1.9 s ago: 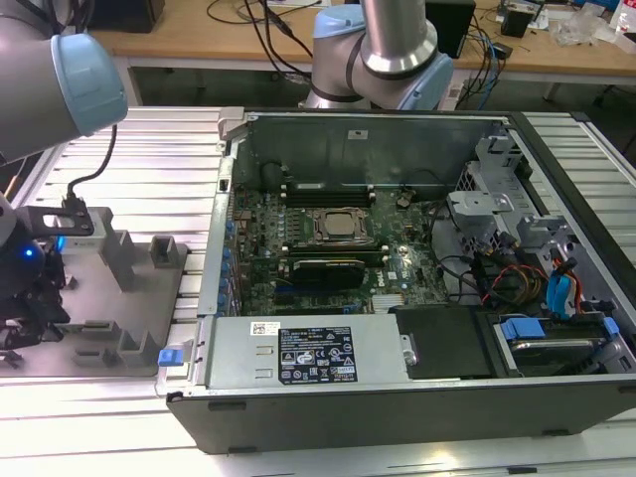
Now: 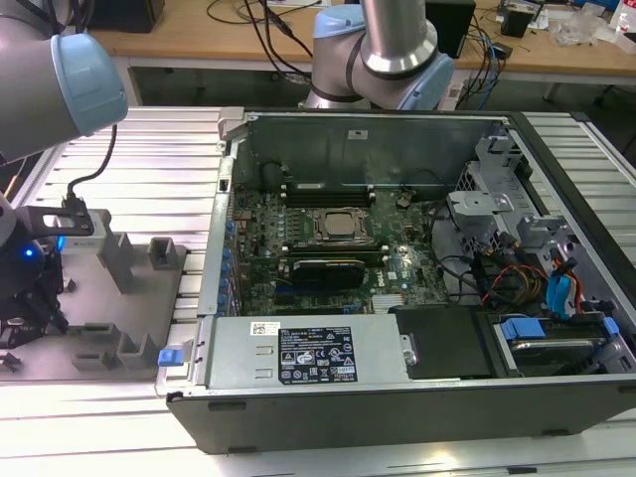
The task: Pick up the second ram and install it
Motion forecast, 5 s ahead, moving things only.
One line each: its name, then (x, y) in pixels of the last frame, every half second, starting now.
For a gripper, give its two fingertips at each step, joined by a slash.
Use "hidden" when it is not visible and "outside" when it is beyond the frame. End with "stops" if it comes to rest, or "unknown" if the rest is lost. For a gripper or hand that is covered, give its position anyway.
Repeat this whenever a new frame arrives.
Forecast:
green RAM stick: (56, 331) (53, 327) (51, 323) (49, 319) (46, 314) (43, 309) (40, 304) (37, 297) (33, 291) (29, 284) (26, 277)
robot gripper: (60, 331)/(63, 326) (56, 327)/(59, 322) (53, 322)/(56, 317) (50, 318)/(53, 313) (46, 313)/(49, 308) (42, 307)/(45, 302) (38, 302)/(40, 297) (31, 295)/(34, 290) (25, 289)/(28, 284) (19, 282)/(22, 277) (13, 275)/(16, 270)

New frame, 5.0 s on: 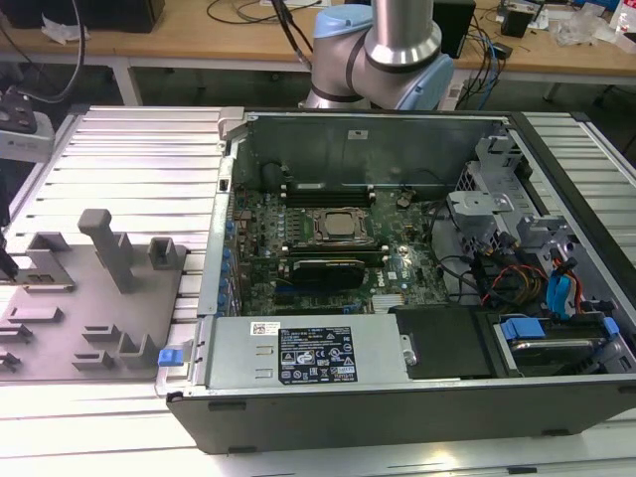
green RAM stick: (26, 277) (23, 269) (21, 263) (19, 256) (17, 249) (16, 240) (14, 232) (12, 223) (10, 214) (7, 205) (5, 197)
robot gripper: (13, 275)/(16, 270) (6, 268)/(9, 263) (1, 261)/(4, 256) (0, 256)/(1, 251) outside outside outside outside outside outside outside

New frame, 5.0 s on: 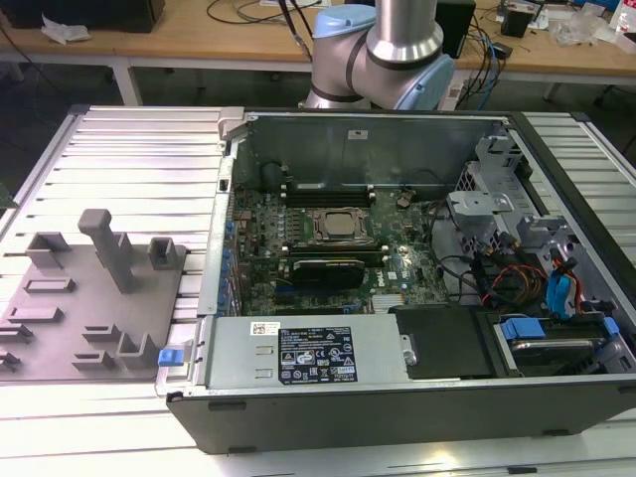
green RAM stick: (5, 197) hidden hidden hidden hidden hidden (17, 94) (21, 94) (25, 94) (31, 95) (55, 96)
robot gripper: outside outside outside outside outside outside outside outside outside (11, 93)/(15, 86) (49, 94)/(53, 87)

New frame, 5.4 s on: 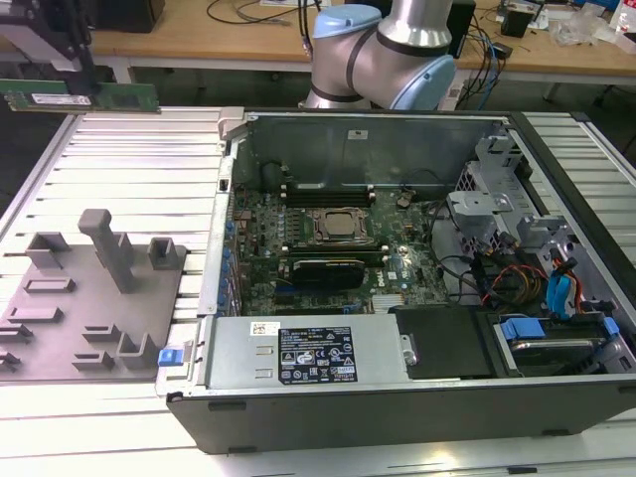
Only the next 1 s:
green RAM stick: (78, 96) (101, 96) (114, 96)
robot gripper: (84, 94)/(86, 87) (106, 95)/(109, 88) (120, 95)/(122, 88)

